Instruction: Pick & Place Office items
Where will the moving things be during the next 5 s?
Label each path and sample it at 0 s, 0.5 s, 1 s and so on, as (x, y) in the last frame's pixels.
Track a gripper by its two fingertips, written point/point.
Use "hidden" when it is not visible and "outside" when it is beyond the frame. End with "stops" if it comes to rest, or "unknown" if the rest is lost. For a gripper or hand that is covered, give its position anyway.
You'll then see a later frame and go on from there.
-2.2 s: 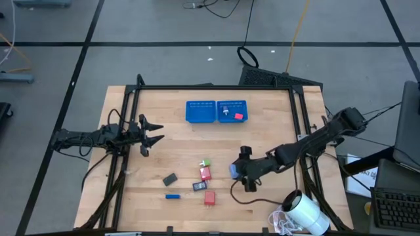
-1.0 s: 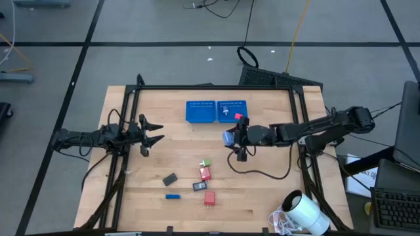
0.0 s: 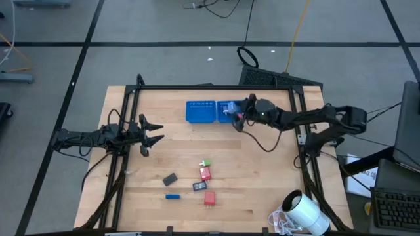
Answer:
robot's right gripper: (227, 112)/(232, 103) (229, 107)/(235, 99) (229, 108)/(235, 101) (229, 110)/(235, 102) (229, 110)/(235, 102) (228, 109)/(235, 100) (226, 110)/(233, 101) (219, 120)/(224, 109) (215, 151)/(216, 138) (220, 175)/(216, 160) (217, 174)/(214, 159)

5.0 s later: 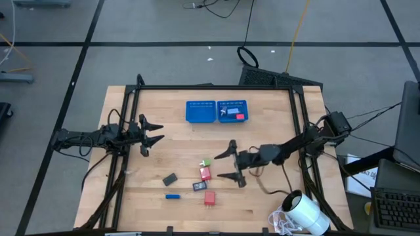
green and white small item: (205, 163) (205, 163) (209, 159) (212, 159) stops
robot's right gripper: (217, 174)/(214, 159) (205, 174)/(203, 160) (204, 165)/(204, 152) (207, 166)/(208, 153) (211, 166)/(211, 153) (213, 167)/(213, 155) (213, 176)/(212, 162) (212, 169)/(212, 156) (212, 167)/(212, 155) (212, 166)/(212, 157) (212, 165)/(212, 158)

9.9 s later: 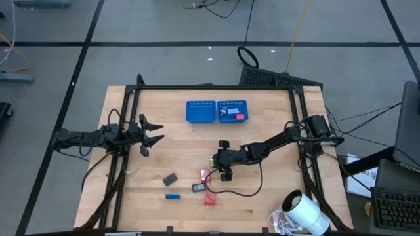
green and white small item: (214, 162) (214, 162) (211, 164) (208, 168) (206, 177) (209, 187) (214, 193) (220, 199) (215, 195) (207, 186) (203, 174)
robot's right gripper: (212, 165)/(212, 159) (212, 165)/(212, 159) (210, 167)/(210, 161) (206, 171)/(205, 165) (205, 180)/(203, 174) (212, 191)/(208, 185) (223, 201)/(216, 197) (223, 201)/(216, 197) (221, 200)/(214, 195) (210, 189)/(205, 184) (201, 175)/(199, 168)

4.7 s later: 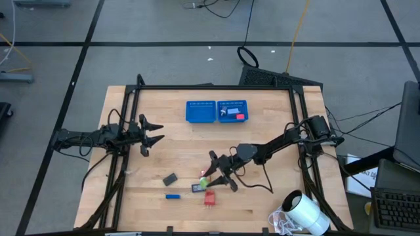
green and white small item: (203, 182) (202, 169) (200, 157) (199, 144) (207, 119) (223, 108) (237, 104) (241, 106) (241, 107) (240, 108) hidden
robot's right gripper: (206, 185)/(202, 178) (200, 166)/(200, 160) (200, 166)/(200, 159) (198, 147)/(200, 141) (205, 121)/(207, 116) (223, 106)/(226, 101) (237, 105)/(240, 100) (241, 107)/(244, 103) (241, 108)/(244, 103) (240, 108)/(245, 102) (233, 109)/(238, 102)

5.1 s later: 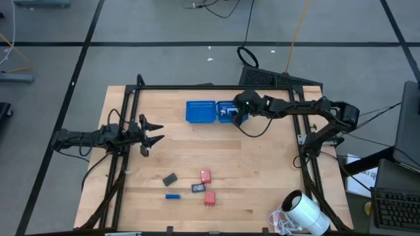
robot's right gripper: (229, 110)/(234, 103) (218, 124)/(220, 116) (214, 144)/(215, 135) (220, 177)/(218, 167) (231, 204)/(225, 193) (229, 205)/(224, 193) (226, 199)/(222, 187) (222, 185)/(221, 173) (212, 190)/(211, 179) (209, 183)/(208, 168) (208, 183)/(207, 168)

